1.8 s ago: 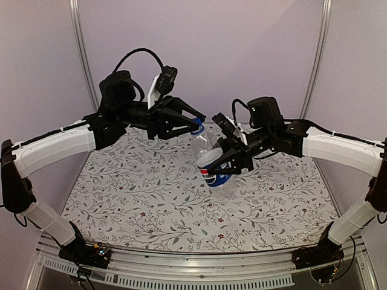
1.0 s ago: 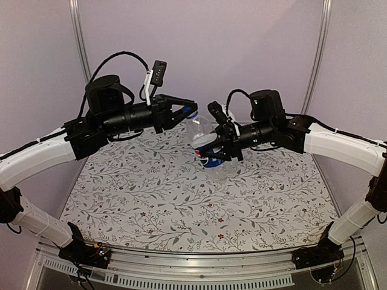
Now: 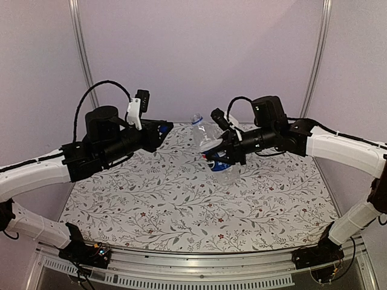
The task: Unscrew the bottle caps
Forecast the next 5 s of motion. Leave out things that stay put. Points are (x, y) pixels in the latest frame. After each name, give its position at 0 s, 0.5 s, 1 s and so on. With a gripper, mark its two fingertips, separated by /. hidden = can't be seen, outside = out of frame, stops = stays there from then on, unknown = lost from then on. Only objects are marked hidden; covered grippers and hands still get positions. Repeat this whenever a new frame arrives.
Pepsi bottle with blue label: (215, 152) (218, 146) (219, 146) (219, 147) (220, 150) (216, 155) (211, 161) stops
blue bottle cap: (163, 129) (165, 171) hidden hidden (166, 195) stops
robot's left gripper: (166, 124)/(172, 125) (163, 168)/(169, 169) (164, 187)/(169, 188) (164, 191)/(171, 193) (160, 176)/(176, 180) (167, 127)/(178, 132) (190, 124)/(197, 128) (195, 126)/(199, 129) (195, 126)/(200, 129) (194, 129)/(199, 133) (195, 129)/(198, 132)
robot's right gripper: (207, 156)/(209, 150) (211, 150)/(213, 144) (212, 150)/(214, 144) (213, 151)/(215, 145) (213, 155)/(215, 148) (211, 161)/(212, 154) (203, 166)/(203, 158) stops

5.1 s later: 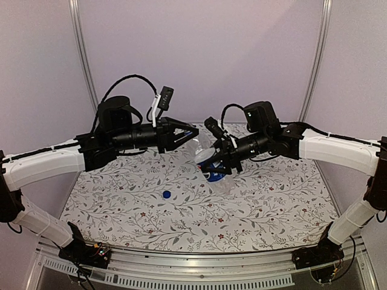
Pepsi bottle with blue label: (209, 163) (187, 159) (169, 156) stops
clear unlabelled bottle: (230, 155) (230, 155) (230, 155) (230, 155) (230, 155) (230, 155) (230, 155) (230, 155) (230, 155) (221, 153) (211, 151)
robot's left gripper: (195, 129)/(198, 131) (182, 125)/(187, 128) (160, 130)/(167, 132) (160, 132)/(167, 134) (158, 131)/(171, 135) (151, 123)/(173, 129) (141, 116)/(162, 121) (140, 120)/(161, 124) (139, 121)/(160, 125) (148, 123)/(167, 130) (177, 137)/(192, 154)
robot's right gripper: (201, 169)/(202, 159) (201, 172)/(204, 153) (206, 155)/(217, 138) (210, 149)/(224, 134) (212, 150)/(227, 136) (217, 146)/(234, 133) (223, 130)/(241, 122) (224, 136)/(237, 131) (226, 138)/(234, 136) (225, 139)/(231, 137) (214, 128)/(218, 125)

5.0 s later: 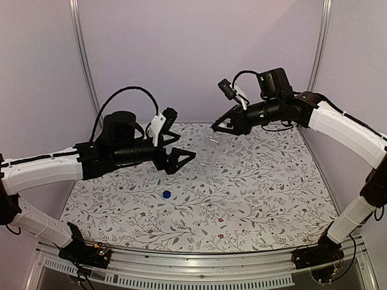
clear unlabelled bottle: (210, 151) (205, 152) (202, 152) (202, 152) (201, 153) (201, 151) (200, 149) (200, 149) (201, 156) (201, 162) (201, 159)
white bottle cap: (223, 125) (219, 125) (216, 124) (214, 124) (208, 123) (204, 120) (203, 116) (203, 117) (204, 123) (205, 129) (207, 125)
robot's left gripper: (180, 138)/(195, 156) (193, 147)/(206, 167) (198, 150)/(207, 167) (200, 155)/(207, 168) (200, 156)/(207, 167) (200, 152)/(208, 161) (201, 151)/(208, 159) (201, 151)/(208, 159) (201, 152)/(207, 160) (207, 169)/(204, 179) (205, 160)/(204, 170)
robot's right gripper: (213, 128)/(216, 124) (209, 129)/(211, 126) (208, 127)/(209, 124) (205, 130)/(207, 127) (200, 131)/(203, 125) (198, 120)/(204, 114) (196, 117)/(202, 113) (195, 118)/(199, 116) (196, 119)/(198, 117) (208, 136)/(203, 130) (210, 133)/(202, 120)

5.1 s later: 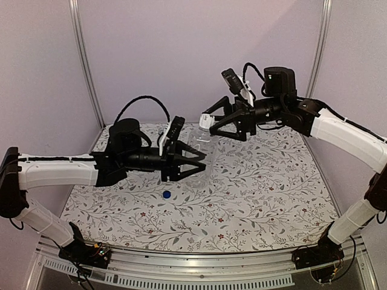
clear unlabelled bottle: (200, 155) (199, 144) (199, 142) (199, 142) (199, 149) (199, 158) (200, 162) (199, 149) (196, 139) stops
white bottle cap: (207, 121) (205, 112) (205, 110) (205, 111) (205, 117) (206, 125) (209, 129) (205, 117) (204, 108) stops
robot's left gripper: (204, 157)/(204, 166) (199, 144)/(205, 151) (199, 144)/(207, 151) (198, 145)/(206, 151) (197, 145)/(205, 151) (202, 160)/(202, 170) (203, 169)/(200, 179) (199, 150)/(203, 158) (196, 141)/(204, 148) stops
robot's right gripper: (210, 131)/(203, 117) (198, 112)/(207, 105) (193, 111)/(205, 108) (195, 111)/(202, 110) (196, 111)/(200, 110) (204, 128)/(201, 122) (210, 140)/(202, 130) (206, 116)/(208, 103) (198, 107)/(211, 102) (194, 109)/(202, 107) (195, 111)/(199, 109)

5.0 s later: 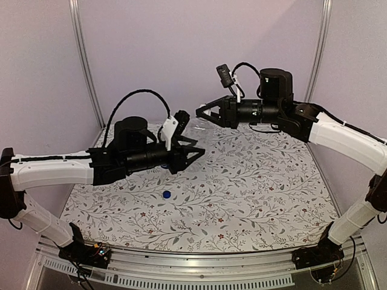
clear unlabelled bottle: (197, 142) (200, 158) (201, 156) (199, 142) (198, 127) (197, 123) (196, 124) (204, 141) (206, 143) (205, 137) (205, 134)
white bottle cap: (204, 111) (210, 124) (211, 122) (208, 109) (204, 96) (203, 92) (204, 94) (212, 109) (214, 111) (213, 106) (211, 105)
robot's left gripper: (197, 144)/(204, 152) (205, 164)/(203, 174) (208, 160)/(205, 169) (202, 130)/(207, 137) (197, 124)/(206, 130) (196, 124)/(205, 130) (196, 126)/(205, 132) (209, 143)/(211, 152) (210, 147)/(210, 156) (205, 138)/(210, 145) (202, 136)/(209, 143)
robot's right gripper: (197, 113)/(200, 110) (209, 133)/(204, 126) (216, 136)/(204, 121) (210, 102)/(217, 90) (206, 83)/(221, 80) (195, 93)/(206, 90) (195, 94)/(200, 92) (211, 114)/(208, 107) (216, 121)/(209, 109) (212, 107)/(216, 96) (204, 92)/(215, 89)

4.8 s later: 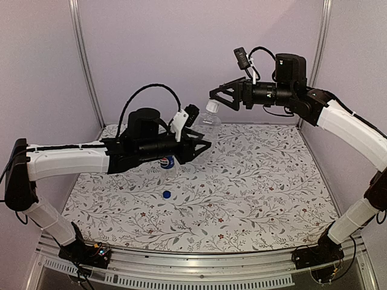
clear unlabelled bottle: (205, 135) (204, 133) (203, 132) (203, 133) (207, 141) (207, 145) (205, 136) (203, 131) stops
white bottle cap: (212, 106) (210, 104) (210, 103) (211, 103) (217, 110) (217, 112) (213, 106) (208, 102) stops
robot's left gripper: (203, 138)/(210, 145) (201, 135)/(208, 142) (200, 135)/(207, 141) (199, 134)/(207, 141) (209, 144)/(212, 152) (210, 146)/(211, 154) (206, 138)/(210, 145) (201, 134)/(207, 140) stops
robot's right gripper: (210, 95)/(219, 89) (197, 97)/(207, 95) (198, 103)/(205, 101) (199, 103)/(203, 102) (210, 113)/(210, 109) (216, 121)/(211, 109) (215, 109)/(217, 99) (206, 89)/(217, 87) (196, 96)/(207, 95) (198, 97)/(205, 97) (198, 98)/(204, 98)

